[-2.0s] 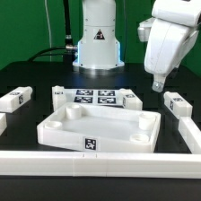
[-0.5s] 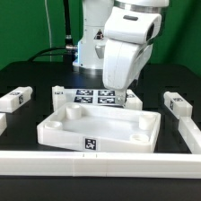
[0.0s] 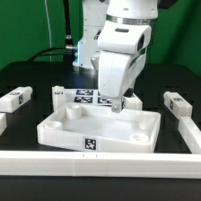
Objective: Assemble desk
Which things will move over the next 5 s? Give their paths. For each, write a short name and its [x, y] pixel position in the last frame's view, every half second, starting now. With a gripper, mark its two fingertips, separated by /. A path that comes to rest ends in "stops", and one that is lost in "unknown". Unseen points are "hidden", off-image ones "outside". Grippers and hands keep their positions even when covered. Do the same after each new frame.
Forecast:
white square tabletop: [101, 127] [101, 127] [100, 128] [99, 130] [100, 132] [104, 134] [113, 135] [130, 136] [133, 136] stops
gripper: [118, 110]/[126, 98] [118, 121]/[126, 108] [118, 123]/[124, 111] [121, 118]/[122, 115] [121, 117]/[122, 116] [121, 118]/[122, 117] [124, 120]/[124, 118] [138, 120]/[138, 119] [139, 123]/[137, 117] [140, 115]/[142, 103] [157, 103]/[163, 93]

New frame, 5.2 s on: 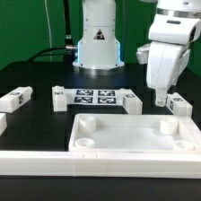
white table leg: [178, 104] [178, 104] [178, 104] [178, 104] [178, 104] [178, 104] [178, 104] hidden hidden hidden [173, 93]
gripper: [162, 104]/[169, 94] [158, 100]/[174, 93] [164, 97]/[193, 95] [169, 99]/[199, 98] [167, 99]/[196, 97] [172, 100]/[199, 97] [170, 102]/[197, 99] [166, 108]/[192, 105] [165, 110]/[191, 108] [172, 110]/[184, 109] [172, 98]/[185, 96]

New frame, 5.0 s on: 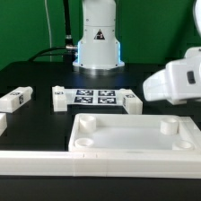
white table leg: [173, 93] [175, 82] [179, 74] [184, 74] [191, 74] [196, 79] [196, 86] [189, 100] [188, 106] [189, 109] [190, 112]
gripper: [172, 98]/[185, 96] [174, 86]/[187, 85] [177, 68]/[192, 66] [184, 68]/[199, 66] [188, 42]/outside [193, 45]/outside [192, 53]/outside [187, 64]/outside [185, 73]/[199, 72] [187, 78]/outside [187, 82]/outside

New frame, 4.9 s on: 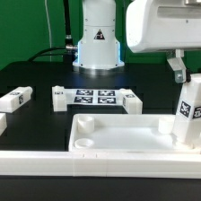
gripper: [187, 81]/outside [189, 83]/outside [184, 83]/[199, 83] [178, 84]/outside [177, 74]/outside [178, 68]/outside [176, 77]/outside [175, 81]/outside [176, 91]/outside [176, 95]/outside [184, 93]/[199, 90]

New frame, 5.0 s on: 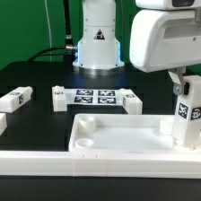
gripper: [184, 93]/[199, 90] [181, 92]/[199, 91] [179, 91]/[199, 92] [180, 91]/[198, 94] [185, 90]/[199, 95] [175, 89]/outside [172, 91]/outside [175, 95]/outside [182, 97]/outside [188, 96]/outside [182, 95]/[199, 92]

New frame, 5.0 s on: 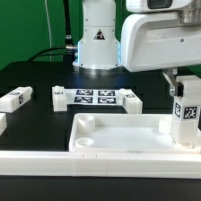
gripper: [182, 95]/[199, 92] [177, 95]/[197, 95] [174, 94]/[192, 97] [176, 94]/[190, 98] [171, 92]/outside [173, 95]/outside [175, 98]/outside [179, 99]/outside [182, 98]/[199, 96] [177, 98]/[197, 98] [175, 98]/[195, 99]

